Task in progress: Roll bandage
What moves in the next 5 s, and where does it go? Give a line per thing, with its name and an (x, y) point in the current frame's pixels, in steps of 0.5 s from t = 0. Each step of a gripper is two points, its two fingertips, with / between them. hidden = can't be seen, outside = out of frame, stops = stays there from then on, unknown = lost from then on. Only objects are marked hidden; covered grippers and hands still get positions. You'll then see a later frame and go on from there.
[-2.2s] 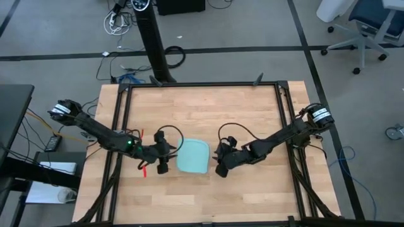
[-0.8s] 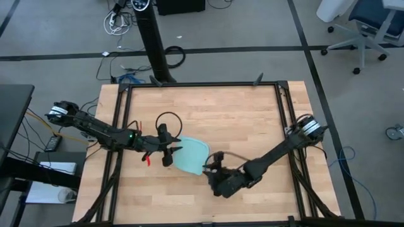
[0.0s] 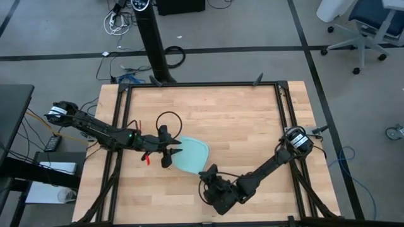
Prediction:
robot's right gripper: (200, 177)/(199, 173) (199, 172)/(198, 169) (199, 170)/(199, 170) (199, 168)/(199, 168) (199, 167)/(199, 167) (201, 167)/(201, 167) (200, 165)/(200, 165) (197, 167)/(197, 167) (196, 171)/(195, 171) (196, 175)/(195, 171) (195, 179)/(193, 174)

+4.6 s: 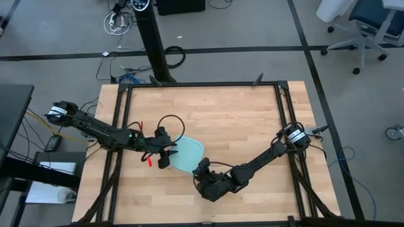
robot's left gripper: (177, 145)/(178, 152) (177, 147)/(177, 153) (177, 149)/(177, 155) (176, 151)/(177, 157) (177, 151)/(177, 157) (177, 151)/(177, 157) (177, 151)/(177, 157) (178, 151)/(178, 157) (178, 152)/(178, 158) (182, 152)/(183, 159) (184, 153)/(184, 159)
robot's right gripper: (195, 177)/(194, 173) (195, 177)/(194, 173) (196, 175)/(194, 171) (196, 175)/(196, 170) (189, 166)/(190, 161) (196, 167)/(196, 162) (206, 160)/(207, 156) (212, 163)/(213, 160) (207, 166)/(208, 163) (202, 165)/(204, 162) (199, 162)/(200, 160)

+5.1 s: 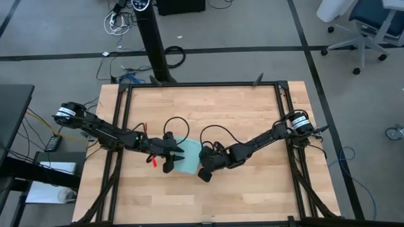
robot's right gripper: (200, 160)/(201, 158) (198, 160)/(200, 158) (202, 162)/(203, 161) (190, 169)/(190, 168) (186, 169)/(186, 169) (188, 171)/(188, 171) (188, 160)/(188, 160) (183, 163)/(183, 163) (183, 162)/(183, 162) (185, 150)/(185, 150) (184, 162)/(184, 162)

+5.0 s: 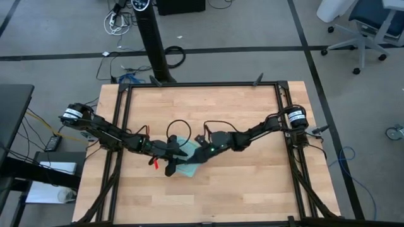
robot's left gripper: (187, 156)/(187, 162) (188, 156)/(188, 162) (188, 156)/(188, 162) (188, 156)/(188, 162) (188, 156)/(188, 162) (188, 156)/(188, 162) (190, 156)/(190, 163) (175, 130)/(179, 136) (178, 135)/(179, 138) (174, 133)/(175, 135) (171, 133)/(174, 135)
robot's right gripper: (184, 162)/(184, 162) (182, 161)/(182, 161) (181, 156)/(181, 156) (184, 161)/(184, 161) (193, 151)/(193, 151) stops

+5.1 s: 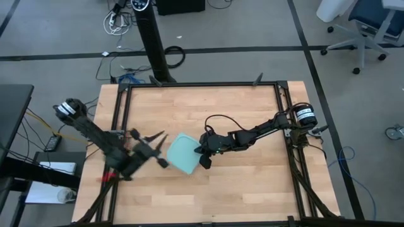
robot's left gripper: (167, 131)/(170, 134) (154, 149)/(153, 152) (164, 160)/(163, 162) (169, 155)/(168, 156) (181, 148)/(180, 148) (179, 159)/(179, 159) (185, 159)/(185, 159) (185, 157)/(184, 156) (184, 159)/(184, 159) stops

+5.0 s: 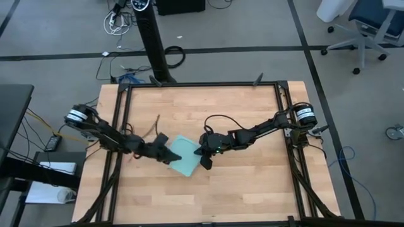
robot's left gripper: (182, 161)/(181, 160) (184, 172)/(183, 172) (180, 167)/(179, 167) (184, 172)/(183, 172) (178, 160)/(176, 160) (186, 163)/(185, 163) stops
robot's right gripper: (195, 153)/(195, 153) (195, 153)/(195, 153) (195, 153)/(195, 153) (195, 154)/(195, 154) (195, 154)/(195, 154) (195, 154)/(195, 154) (193, 158)/(193, 158) (193, 171)/(193, 171) (186, 175)/(186, 175) (190, 173)/(190, 173) (184, 182)/(184, 182)

